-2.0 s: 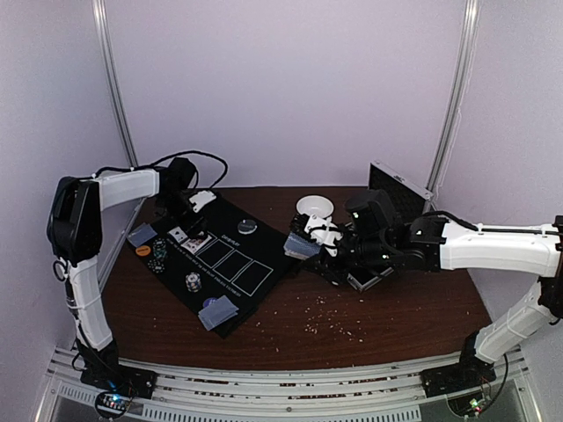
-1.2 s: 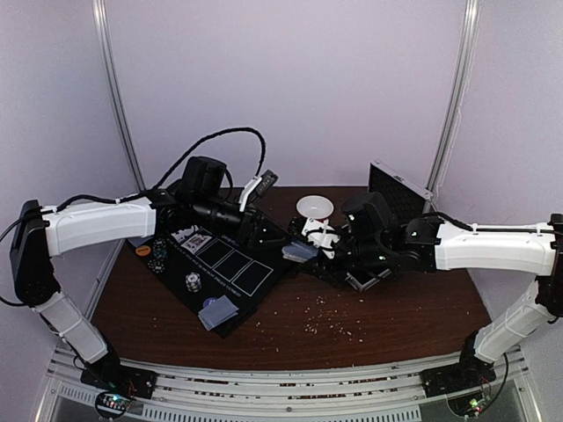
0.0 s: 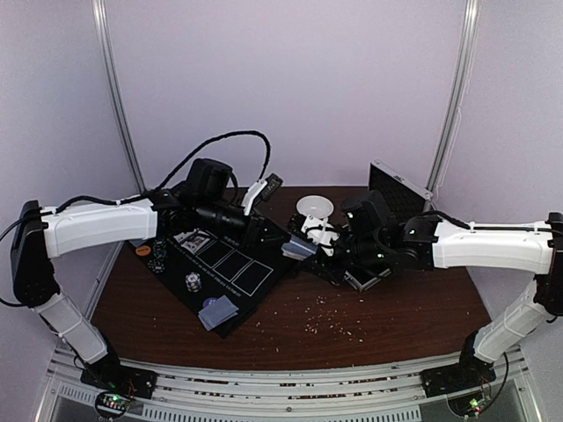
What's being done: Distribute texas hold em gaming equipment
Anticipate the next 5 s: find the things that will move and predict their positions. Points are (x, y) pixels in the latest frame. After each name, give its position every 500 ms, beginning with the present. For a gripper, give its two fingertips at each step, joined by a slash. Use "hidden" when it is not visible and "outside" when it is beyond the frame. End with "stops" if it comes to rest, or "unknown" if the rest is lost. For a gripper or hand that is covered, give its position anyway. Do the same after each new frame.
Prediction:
playing card with black pips: (300, 247) (299, 249) (301, 247) (299, 246) (296, 245) (294, 245) (294, 243) (294, 243) (283, 228) (271, 211) hidden
left gripper: (289, 240)/(290, 236) (294, 240)/(295, 232) (304, 244)/(306, 237) (298, 240)/(300, 234) (293, 237)/(294, 234) (290, 236)/(291, 232) (282, 231)/(284, 226) (282, 233)/(283, 230) (269, 223)/(270, 220) (251, 213)/(252, 210) (240, 225)/(241, 221)

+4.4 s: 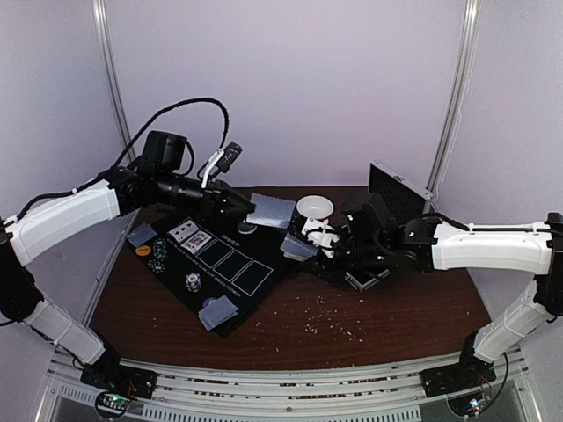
playing card with black pips: (271, 211) hidden hidden hidden hidden hidden (216, 251) stops
left gripper: (254, 210)/(255, 207) (243, 222)/(243, 218) (232, 233)/(232, 230) (220, 245)/(220, 241) (225, 252)/(225, 249) (228, 256)/(229, 251) (228, 254)/(231, 244) (222, 223)/(228, 212) (206, 218)/(217, 209) (220, 259)/(231, 251) (218, 257)/(230, 250)

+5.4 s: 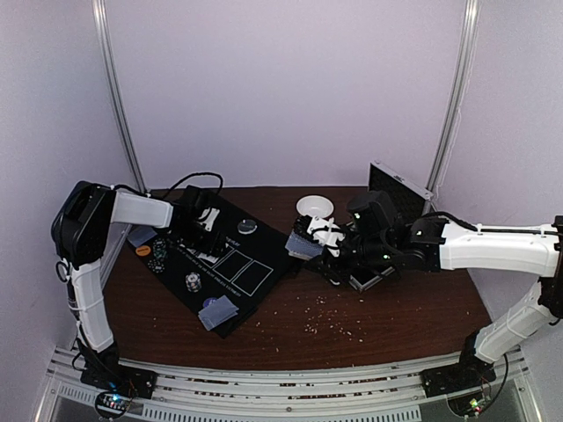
blue-backed playing card: (304, 244) (304, 244) (304, 244) (304, 244) (301, 245) (300, 245) (295, 242) (292, 235) (283, 207) (231, 204) (232, 251)
left gripper: (215, 257)/(226, 250) (216, 258)/(227, 251) (213, 259)/(225, 253) (225, 219)/(235, 210) (278, 230)/(281, 224) (295, 237)/(297, 231) (289, 234)/(290, 230) (283, 226)/(284, 223) (271, 205)/(272, 201) (220, 208)/(220, 204) (226, 257)/(226, 253)

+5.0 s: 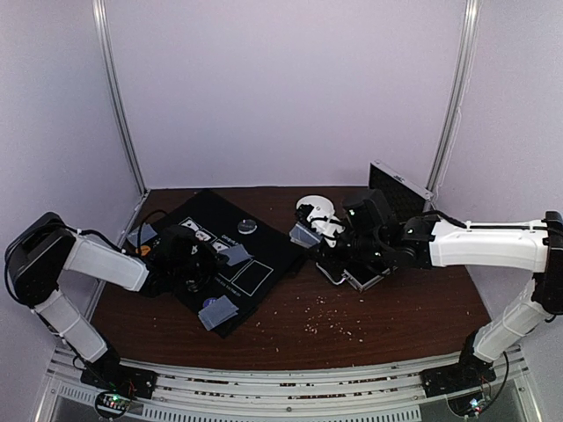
left gripper: (227, 261)/(227, 258) (223, 257)/(223, 253) (229, 263)/(229, 259) (222, 272)/(234, 252) (226, 268)/(238, 252) (241, 268)/(252, 260) (237, 271)/(249, 263) (234, 273)/(246, 262) (226, 266)/(237, 258) (242, 252)/(251, 244) (278, 228)/(280, 221)

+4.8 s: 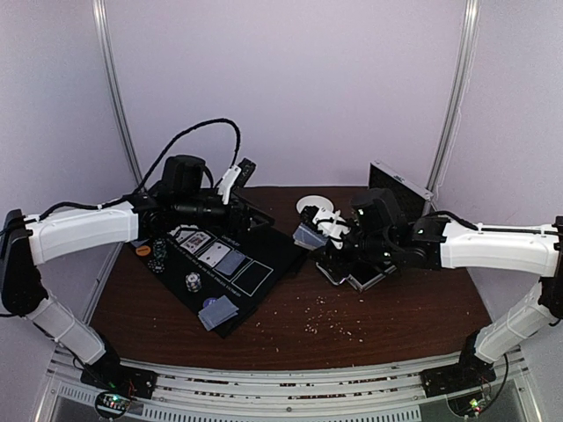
deck of blue-backed cards: (312, 239) (311, 241) (310, 242) (311, 242) (314, 236) (315, 234) (316, 235) (316, 236) (315, 237) (312, 250) (309, 286)
blue-backed playing card: (310, 236) (308, 238) (306, 240) (302, 238) (272, 218) (252, 236) (248, 263) (250, 273) stops
left gripper: (270, 227)/(274, 220) (290, 231)/(292, 224) (302, 233)/(302, 227) (294, 231)/(295, 227) (261, 216)/(262, 213) (241, 239)/(241, 235) (240, 269)/(240, 265) (241, 282)/(244, 274) (239, 290)/(246, 276) (227, 264)/(236, 248) (204, 229)/(213, 214)
right gripper: (315, 250)/(318, 238) (313, 251)/(316, 240) (313, 252)/(315, 241) (313, 251)/(316, 240) (316, 246)/(319, 235) (318, 244)/(321, 233) (318, 245)/(321, 234) (318, 247)/(321, 235) (318, 248)/(320, 236) (315, 261)/(318, 249) (311, 296)/(314, 285)

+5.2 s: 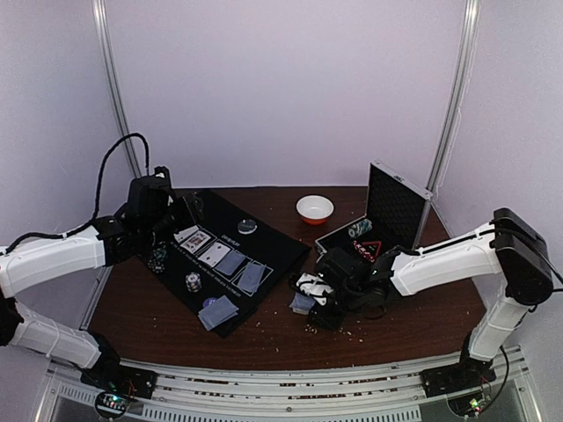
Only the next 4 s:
deck of blue-backed cards: (307, 305) (299, 309) (297, 312) stops
left gripper: (193, 219)/(201, 204) (194, 219)/(202, 205) (189, 213)/(196, 198) (181, 199)/(184, 180) (146, 205)/(145, 185) (137, 234)/(138, 213) (145, 251)/(147, 229) (154, 257)/(156, 237) (153, 257)/(155, 237)
right gripper: (310, 315)/(312, 304) (301, 318)/(304, 308) (298, 316)/(301, 295) (299, 296)/(295, 270) (367, 247)/(362, 227) (416, 249)/(414, 228) (420, 258)/(422, 237) stops

